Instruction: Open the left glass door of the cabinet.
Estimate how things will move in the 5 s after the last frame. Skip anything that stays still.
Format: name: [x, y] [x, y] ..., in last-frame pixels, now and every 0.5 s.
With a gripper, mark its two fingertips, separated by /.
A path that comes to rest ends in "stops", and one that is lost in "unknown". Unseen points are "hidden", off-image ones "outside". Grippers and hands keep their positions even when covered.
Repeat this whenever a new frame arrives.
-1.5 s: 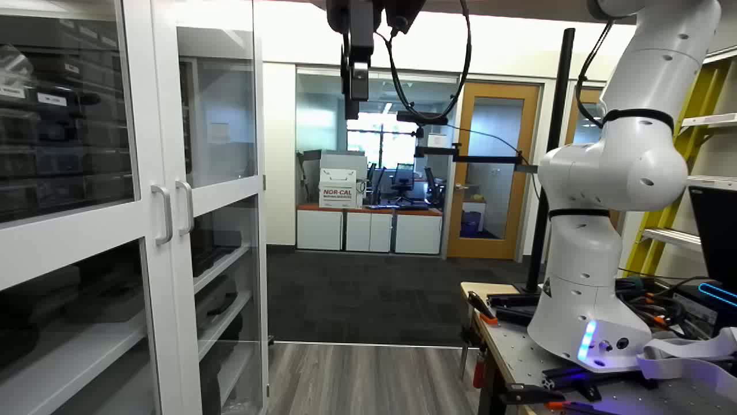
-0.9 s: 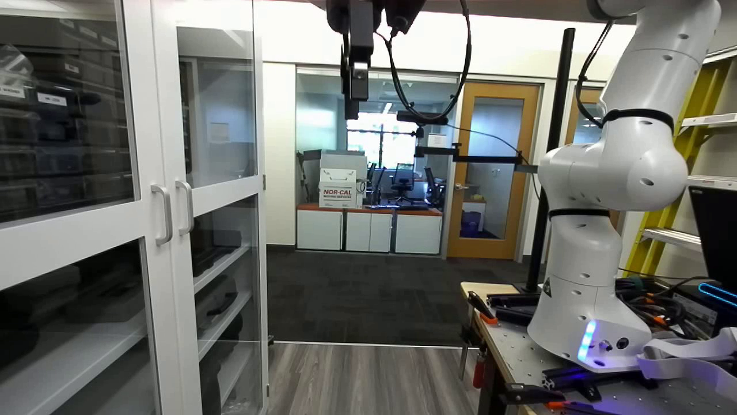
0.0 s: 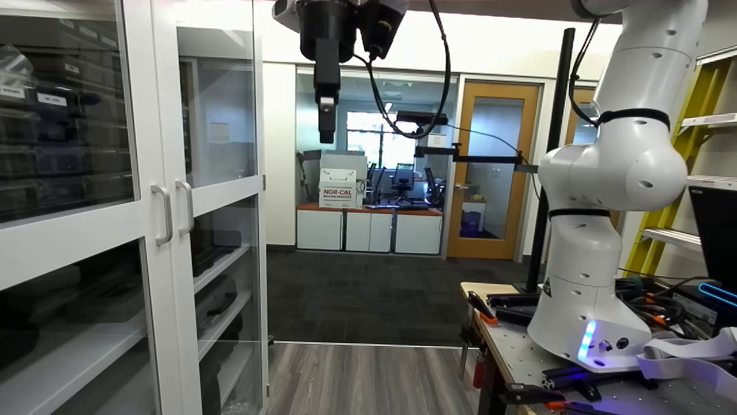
gripper: [326, 142]/[326, 132] [304, 153]/[298, 147] [300, 154]/[294, 148] [298, 162]/[292, 158] [273, 171]/[263, 170] [250, 166]/[239, 169] [240, 165]/[226, 168] [232, 163]/[216, 166] [211, 163]/[185, 172] [213, 171]/[184, 180] [207, 184]/[178, 194]

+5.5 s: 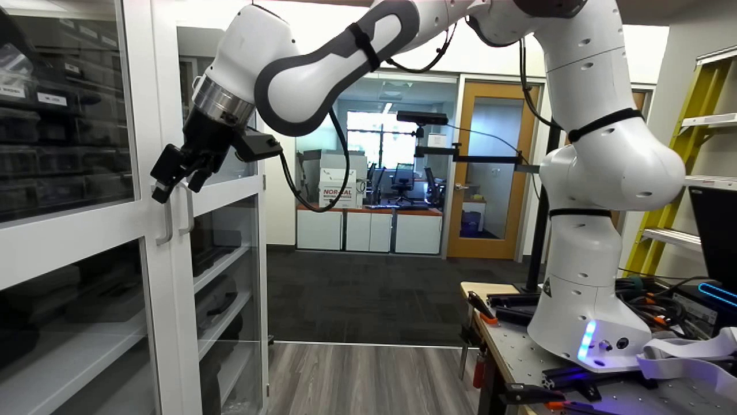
white-framed glass cabinet door: [81, 219] [81, 219] [81, 219] [81, 219] [83, 219] [90, 219] [105, 222] [122, 224] [133, 226] [139, 227] [142, 228]
gripper: [191, 189]/[159, 199] [174, 193]/[149, 201] [162, 190]/[154, 193] [162, 190]/[156, 192] [164, 190]/[158, 192] [174, 190]/[168, 192] [216, 194]/[210, 195] [248, 197]/[242, 199] [268, 199]/[262, 201] [280, 200]/[274, 203] [292, 182]/[274, 188]

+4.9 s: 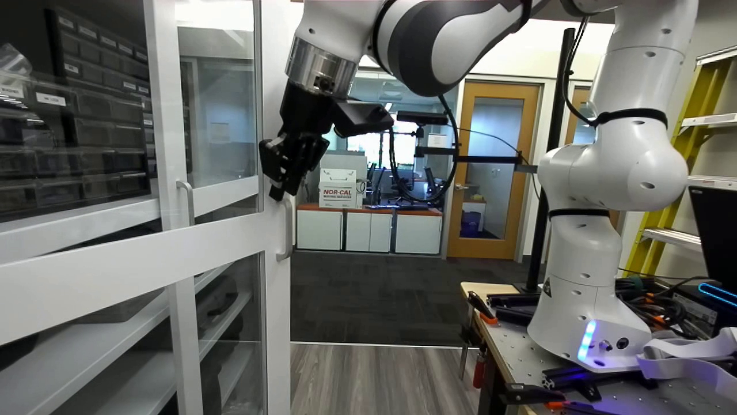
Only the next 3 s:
gripper: [287, 192]/[275, 197] [310, 161]/[280, 168] [324, 146]/[292, 150] [339, 127]/[316, 124] [357, 120]/[344, 118] [359, 124]/[355, 125] [355, 141]/[355, 144]

